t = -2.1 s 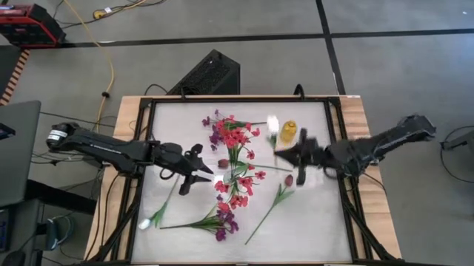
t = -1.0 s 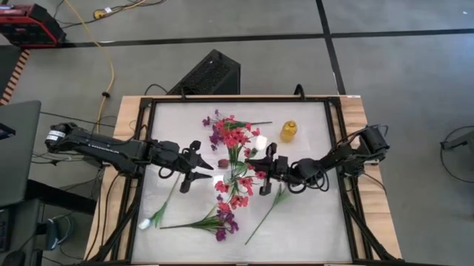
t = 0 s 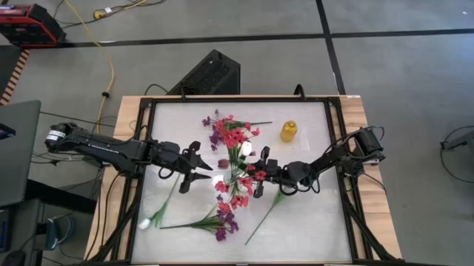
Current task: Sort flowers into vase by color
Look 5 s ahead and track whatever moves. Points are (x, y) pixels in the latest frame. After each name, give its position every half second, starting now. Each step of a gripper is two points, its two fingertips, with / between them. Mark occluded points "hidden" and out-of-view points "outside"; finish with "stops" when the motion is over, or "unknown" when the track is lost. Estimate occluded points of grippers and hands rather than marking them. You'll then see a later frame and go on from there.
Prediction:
white tulip: (161, 208) (161, 208) (161, 208) (161, 208) (161, 208) (161, 208) (161, 208) (161, 208) (161, 208) (167, 210) (174, 205)
robot's left gripper: (212, 170)/(211, 177) (212, 170)/(211, 177) (212, 171)/(210, 177) (210, 171)/(209, 177) (187, 177)/(189, 182) (177, 191)/(176, 197) (188, 197)/(183, 201) (171, 191)/(164, 192) (173, 194)/(167, 193) (170, 197)/(169, 197) (187, 202)/(187, 202)
robot's right gripper: (239, 165)/(239, 164) (238, 167)/(238, 167) (237, 169)/(238, 166) (247, 173)/(249, 162) (259, 185)/(259, 173) (261, 188)/(260, 176) (261, 187)/(260, 175) (259, 184)/(260, 172) stops

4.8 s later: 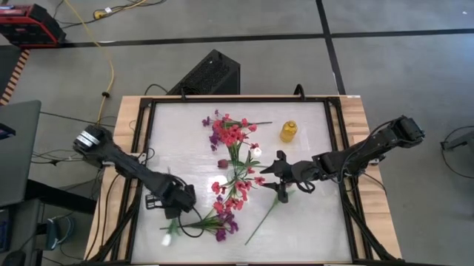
white tulip: (248, 163) (248, 163) (248, 163) (248, 163) (248, 163) (248, 163) (248, 163) (262, 163) stops
white tulip: (170, 211) (179, 194) (187, 177) (187, 168) (198, 157) (205, 158) (207, 159) (211, 162) (204, 161) (210, 162) (216, 164)
red flower bunch: (234, 142) (234, 142) (234, 142) (234, 142) (234, 142) (234, 142) (234, 142) (244, 146) stops
red flower bunch: (237, 191) (237, 191) (237, 191) (237, 191) (237, 191) (237, 191) (237, 191) (261, 191) stops
clear glass vase: (235, 180) (235, 180) (235, 180) (235, 180) (235, 180) (235, 180) (235, 180) (248, 180) stops
robot's left gripper: (174, 202)/(174, 202) (197, 199)/(197, 199) (199, 176)/(199, 176) (202, 167)/(202, 167) (212, 159)/(212, 159) (218, 160)/(218, 160) (218, 161)/(218, 161) (219, 163)/(219, 163) (218, 163)/(218, 163) (227, 168)/(227, 168) (229, 164)/(229, 164)

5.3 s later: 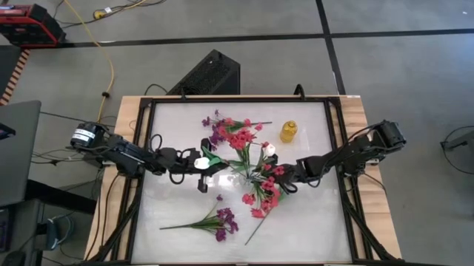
white tulip: (218, 164) (220, 166) (226, 171) stops
robot's left gripper: (229, 165)/(229, 165) (230, 165)/(230, 165) (235, 170)/(235, 170) (235, 173)/(235, 173) (235, 173)/(235, 173) (222, 174)/(222, 174) (209, 167)/(209, 167) (209, 166)/(209, 170) (209, 163)/(209, 168) stops
robot's right gripper: (251, 182)/(252, 171) (248, 180)/(250, 169) (249, 180)/(251, 170) (246, 183)/(247, 172) (248, 186)/(249, 175) (246, 185)/(247, 174) (254, 184)/(255, 173) (269, 177)/(272, 167) (263, 170)/(266, 161) (266, 172)/(268, 165) (272, 167)/(272, 167)

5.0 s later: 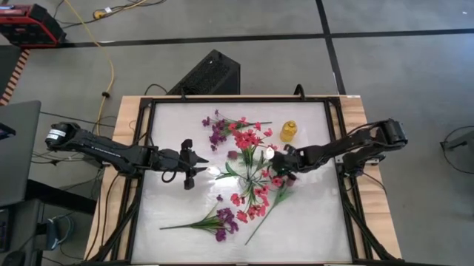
dark red tulip: (259, 161) (270, 128) (282, 99) (283, 90) (279, 92) (280, 99) (283, 101) (288, 102) (293, 106) (298, 108) (298, 108)
robot's right gripper: (272, 167)/(272, 167) (283, 139)/(283, 139) (291, 110)/(291, 110) (289, 103)/(289, 103) (284, 106)/(284, 106) (286, 111)/(287, 111) (289, 112)/(290, 112) (292, 115)/(294, 114) (294, 121)/(303, 117) (286, 140)/(296, 133) (292, 168)/(299, 160)

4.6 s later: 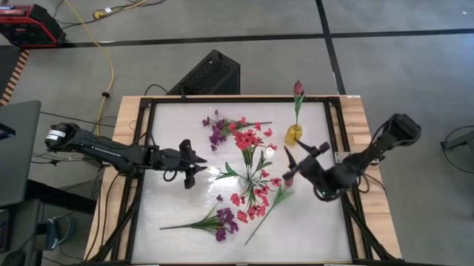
dark red tulip: (273, 205) (273, 205) (273, 205) (273, 205) (273, 205) (273, 205) (273, 205) (281, 199) (293, 163) (305, 126) (312, 108)
robot's left gripper: (207, 162)/(207, 167) (209, 159)/(210, 165) (209, 159)/(210, 165) (208, 165)/(208, 171) (207, 168)/(207, 174) (207, 170)/(206, 176) (206, 170)/(205, 176) (205, 170)/(204, 176) (205, 170)/(204, 176) (207, 169)/(207, 175) (210, 163)/(210, 169)
robot's right gripper: (285, 146)/(295, 138) (296, 172)/(301, 164) (291, 199)/(291, 192) (265, 225)/(268, 223) (267, 225)/(270, 222) (268, 208)/(273, 208) (266, 212)/(271, 212) (282, 202)/(282, 202) (289, 160)/(289, 160) (298, 124)/(298, 124) (319, 112)/(319, 112)

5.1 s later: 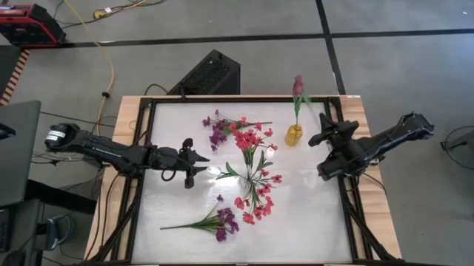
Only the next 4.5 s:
dark red tulip: (312, 109) (308, 130) stops
robot's right gripper: (320, 114)/(320, 114) (311, 136)/(311, 136) (306, 185)/(307, 184) (288, 162)/(288, 162) (313, 121)/(314, 121) (309, 118)/(316, 116) (308, 127)/(316, 125) (308, 137)/(316, 136) (308, 145)/(315, 142) (311, 135)/(312, 135)

